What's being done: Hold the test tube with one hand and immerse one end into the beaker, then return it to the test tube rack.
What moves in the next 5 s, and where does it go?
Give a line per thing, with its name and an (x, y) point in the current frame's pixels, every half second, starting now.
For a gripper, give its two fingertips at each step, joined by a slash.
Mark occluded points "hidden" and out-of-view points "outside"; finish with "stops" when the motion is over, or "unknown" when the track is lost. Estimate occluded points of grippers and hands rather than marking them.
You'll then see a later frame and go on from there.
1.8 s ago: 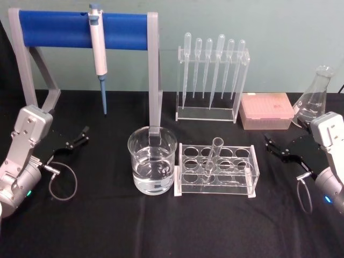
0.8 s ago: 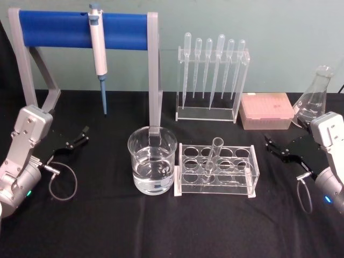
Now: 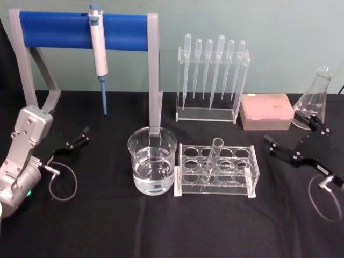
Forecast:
glass test tube: (212, 160) (212, 160) (212, 160) (212, 160) (212, 160) (212, 160) (213, 159) (214, 157) (216, 141) (216, 121) (214, 108)
robot's right gripper: (266, 141)/(294, 117) (251, 197)/(264, 158) (224, 185)/(237, 149) (209, 175)/(222, 140) (200, 167)/(214, 134) (200, 165)/(213, 135) (203, 157)/(210, 141) (206, 153)/(209, 145) (209, 134)/(212, 126) (209, 109)/(213, 100) (206, 96)/(210, 88)

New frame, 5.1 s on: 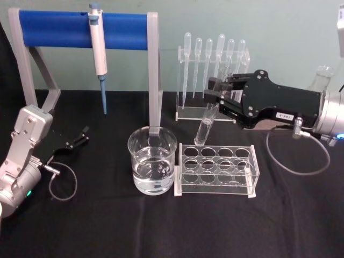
glass test tube: (213, 106) (209, 99) stops
robot's right gripper: (205, 94)/(209, 85) (201, 86)/(204, 78) stops

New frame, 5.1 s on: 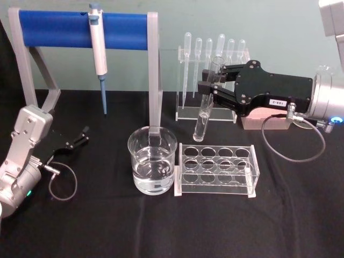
glass test tube: (208, 99) (208, 99) (208, 99) (208, 99) (208, 99) (208, 99) (208, 99) (208, 99) (208, 99) (196, 99) (180, 99)
robot's right gripper: (200, 86)/(203, 79) (200, 86)/(203, 79) (200, 86)/(203, 79) (200, 86)/(203, 79) (200, 86)/(203, 79) (200, 86)/(203, 79) (200, 86)/(203, 79) (200, 86)/(203, 79) (200, 86)/(203, 79) (200, 86)/(203, 79) (176, 79)/(179, 71)

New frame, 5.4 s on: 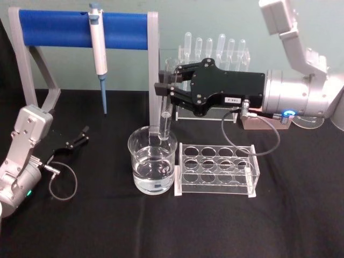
glass test tube: (168, 99) (162, 116) (157, 132) (158, 138) (158, 144) stops
robot's right gripper: (156, 89)/(159, 81) (150, 109)/(153, 101) (147, 122)/(151, 115) (149, 128)/(152, 120) (149, 137)/(152, 130) stops

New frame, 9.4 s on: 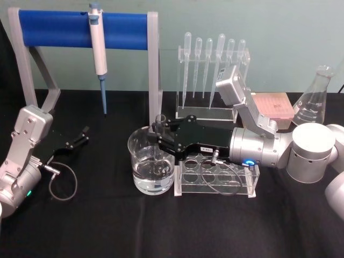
glass test tube: (159, 145) (161, 130) (184, 128) (207, 126) (230, 125) (226, 134) (221, 143) (218, 151) (217, 153) (217, 156) (217, 157)
robot's right gripper: (151, 136)/(154, 129) (153, 116)/(156, 109) (169, 76)/(172, 69) (216, 85)/(219, 78) (223, 116)/(226, 108) (218, 125)/(221, 117) (214, 134)/(217, 126) (211, 143)/(214, 136) (210, 148)/(213, 140) (207, 149)/(215, 128) (230, 108)/(252, 81)

